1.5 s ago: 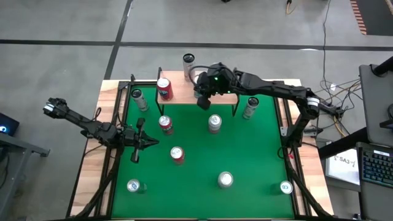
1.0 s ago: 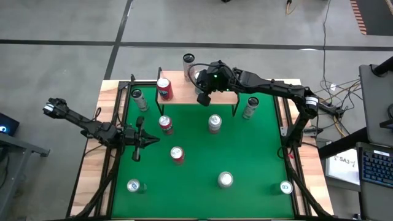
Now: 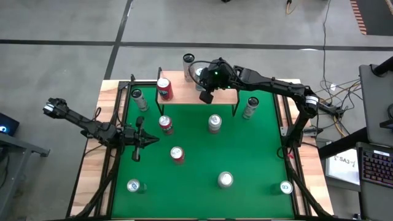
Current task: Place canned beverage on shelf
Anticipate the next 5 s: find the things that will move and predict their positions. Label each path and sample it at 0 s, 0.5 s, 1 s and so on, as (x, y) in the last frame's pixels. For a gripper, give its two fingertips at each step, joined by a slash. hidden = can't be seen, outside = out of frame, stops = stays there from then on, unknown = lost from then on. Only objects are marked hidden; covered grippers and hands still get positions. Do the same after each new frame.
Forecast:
robot's right gripper: (199, 82)/(199, 82) (199, 83)/(199, 82) (199, 83)/(199, 82) (199, 83)/(199, 82) (199, 83)/(199, 82) (199, 83)/(199, 82) (199, 81)/(199, 81) (199, 76)/(200, 75) (201, 79)/(201, 79) (199, 74)/(200, 73) (199, 66)/(199, 66)

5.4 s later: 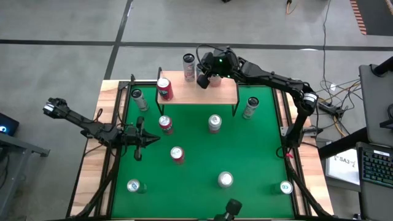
robot's left gripper: (160, 138)/(160, 138) (160, 137)/(160, 137) (162, 140)/(162, 140) (167, 148)/(167, 148) (168, 150)/(168, 150) (168, 149)/(168, 149) (167, 147)/(167, 147) (162, 136)/(162, 136) (162, 137)/(162, 137) (156, 132)/(156, 132) (158, 131)/(158, 131)
robot's right gripper: (197, 66)/(197, 66) (198, 65)/(198, 65) (192, 90)/(192, 90) (196, 116)/(196, 116) (221, 128)/(221, 128) (223, 128)/(223, 128) (219, 127)/(219, 127) (208, 102)/(208, 102) (206, 92)/(206, 92) (209, 100)/(209, 100) (204, 81)/(204, 81)

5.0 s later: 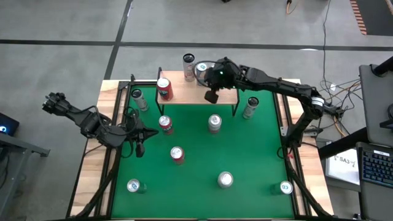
robot's left gripper: (158, 131)/(158, 131) (160, 132)/(160, 132) (160, 131)/(160, 131) (165, 136)/(165, 136) (167, 148)/(167, 148) (165, 155)/(165, 155) (170, 154)/(171, 160) (173, 145)/(177, 159) (174, 145)/(179, 159) stops
robot's right gripper: (204, 81)/(204, 81) (200, 75)/(200, 75) (200, 73)/(200, 73) (197, 89)/(197, 89) (200, 102)/(200, 102) (208, 122)/(208, 122) (213, 130)/(213, 130) (213, 134)/(213, 134) (213, 135)/(213, 135) (212, 136)/(212, 136) (207, 137)/(207, 137)

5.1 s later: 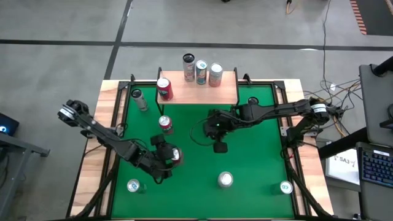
red soda can: (176, 157) (174, 157) (172, 150) (171, 146) (171, 145) (172, 140) (176, 115) (185, 91) stops
robot's left gripper: (176, 148)/(178, 159) (172, 148)/(172, 161) (168, 142)/(168, 155) (170, 136)/(170, 148) (172, 137)/(174, 149) (170, 130)/(173, 145) (160, 116)/(164, 134) (152, 107)/(158, 124) stops
robot's right gripper: (205, 137)/(205, 137) (194, 140)/(193, 137) (187, 151)/(184, 137) (179, 153)/(175, 137) (170, 153)/(167, 138) (169, 149)/(167, 136) (171, 114)/(176, 103) (178, 91)/(187, 85) (180, 90)/(190, 83) stops

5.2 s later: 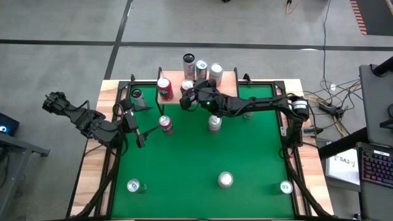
red soda can: (165, 89) (165, 89) (165, 89) (165, 89) (165, 86) (165, 84) stops
robot's left gripper: (153, 108)/(159, 125) (153, 109)/(159, 125) (162, 115)/(166, 124) (165, 102)/(165, 102) (166, 92)/(166, 92) (167, 86)/(167, 86) (168, 86)/(168, 86) (168, 120)/(168, 120) (161, 141)/(161, 141) (161, 140)/(161, 140) (161, 134)/(161, 134)
robot's right gripper: (181, 88)/(193, 80) (183, 98)/(191, 85) (199, 101)/(200, 99) (198, 103)/(198, 103) (198, 103)/(198, 103) (198, 103)/(198, 103) (197, 100)/(197, 99) (199, 92)/(199, 92) (198, 93)/(199, 93) (197, 92)/(198, 92) (198, 88)/(198, 88)

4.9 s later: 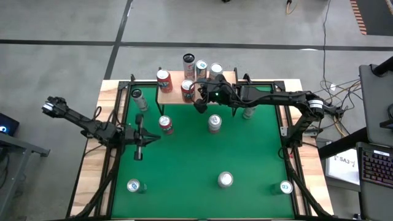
red soda can: (188, 91) (188, 91) (184, 91) (182, 91) (180, 90) (178, 90) (176, 91) (174, 92) (172, 93) stops
robot's left gripper: (161, 136)/(161, 136) (159, 129)/(159, 129) (158, 128)/(158, 128) (157, 124)/(157, 124) (158, 125)/(158, 125) (158, 125)/(158, 125) (158, 125)/(158, 125) (158, 125)/(158, 125) (159, 126)/(159, 126) (162, 128)/(162, 128) (163, 126)/(163, 126)
robot's right gripper: (198, 89)/(198, 89) (195, 87)/(196, 87) (191, 95)/(191, 95) (187, 96)/(187, 96) (190, 86)/(190, 86) (186, 89)/(186, 89) (186, 86)/(186, 86) (182, 90)/(182, 90) (180, 92)/(180, 92) (180, 94)/(180, 93) (178, 94)/(178, 94)

